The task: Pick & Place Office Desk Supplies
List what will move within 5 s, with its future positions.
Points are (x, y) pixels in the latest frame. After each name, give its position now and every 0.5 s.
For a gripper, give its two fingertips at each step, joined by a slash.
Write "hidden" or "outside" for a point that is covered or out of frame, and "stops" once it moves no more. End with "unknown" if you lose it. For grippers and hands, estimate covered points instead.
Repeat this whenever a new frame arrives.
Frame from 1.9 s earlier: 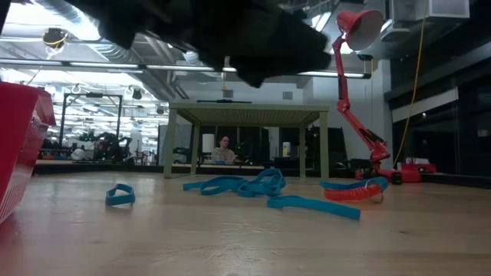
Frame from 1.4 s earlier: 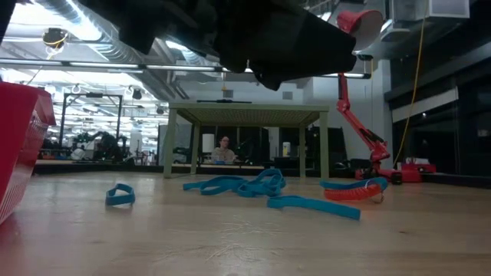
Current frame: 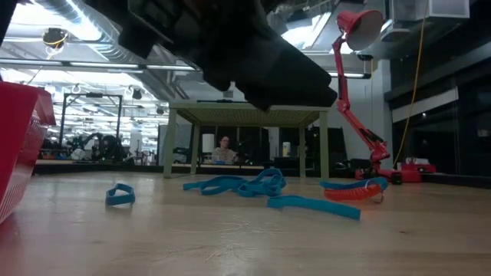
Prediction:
red coil keychain: (354, 192) (354, 192) (345, 192) (336, 191) (333, 191) (333, 190) (413, 133) (436, 101) (459, 69) hidden hidden
blue rubber band: (354, 185) (354, 185) (348, 185) (341, 185) (338, 185) (336, 185) (379, 176) (383, 184) (387, 192) stops
black robot gripper: (330, 79)/(336, 97) (394, 179)/(380, 176) (375, 185)/(369, 182) (356, 190)/(357, 187) (347, 194)/(350, 190) (341, 196)/(344, 193) (414, 117)/(418, 113) (445, 80)/(448, 80) (476, 44)/(478, 46) outside outside

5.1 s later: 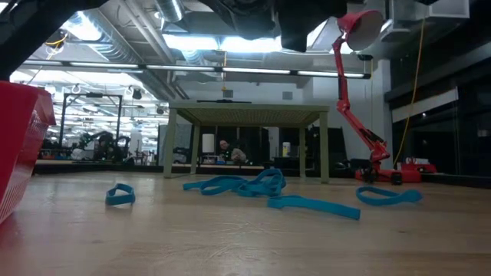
black robot gripper: outside outside outside outside outside outside outside outside (212, 18)/(215, 16) (195, 45)/(202, 43) (141, 127)/(152, 125)

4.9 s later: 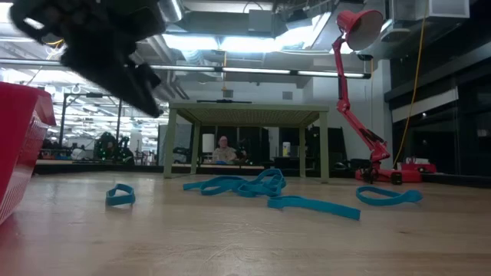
blue rubber band: (120, 195) (120, 195) (121, 195) (122, 195) (140, 172) (179, 110) hidden (21, 27) hidden hidden hidden
black robot gripper: (155, 116)/(161, 113) (86, 172)/(115, 174) (106, 181)/(130, 179) (120, 192)/(140, 188) (146, 157)/(151, 155) (169, 93)/(175, 90) outside (8, 27)/(15, 23) (5, 22)/(14, 20) outside outside

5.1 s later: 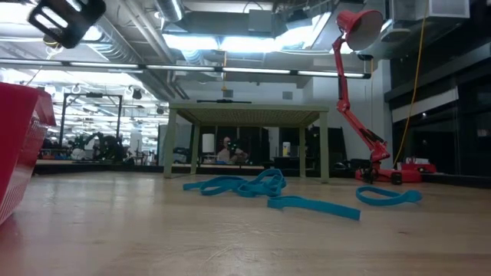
red plastic basket: (18, 147) (18, 147) (18, 147) (18, 147) (18, 148) (17, 154) (31, 156) (35, 159) stops
black robot gripper: outside outside outside outside outside outside (5, 118)/(28, 112) (39, 75)/(62, 63) (169, 110)/(176, 106) (181, 148)/(187, 144) (193, 186)/(199, 182)

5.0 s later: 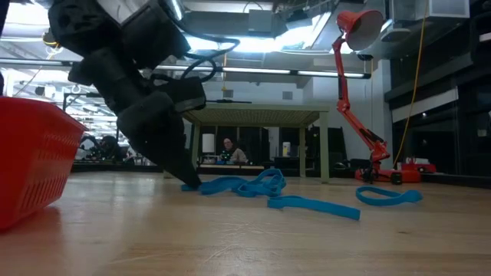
blue rubber band: (209, 184) (204, 172) (186, 129) (167, 86) (114, 7) hidden hidden hidden hidden hidden hidden
black robot gripper: (194, 189)/(199, 185) (192, 177)/(197, 173) (173, 132)/(177, 128) (153, 87)/(158, 83) (86, 6)/(94, 4) outside outside (130, 30)/(147, 29) (188, 139)/(195, 137) (220, 170)/(227, 164) (219, 177)/(228, 171)

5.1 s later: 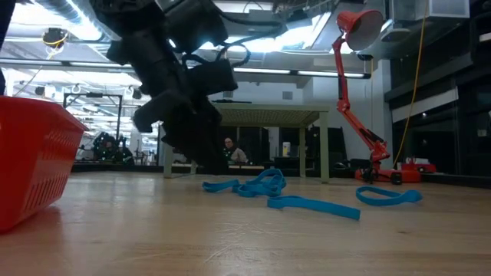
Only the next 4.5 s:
blue rubber band: (221, 186) (222, 186) (201, 143) (135, 70) (61, 9) hidden hidden hidden hidden hidden
black robot gripper: (218, 178)/(228, 172) (222, 186)/(230, 182) (193, 142)/(200, 139) (122, 68)/(129, 65) (30, 47)/(37, 45) (3, 116)/(19, 114) (44, 98)/(62, 85) (158, 96)/(166, 85) (232, 148)/(237, 143) (248, 178)/(255, 173)

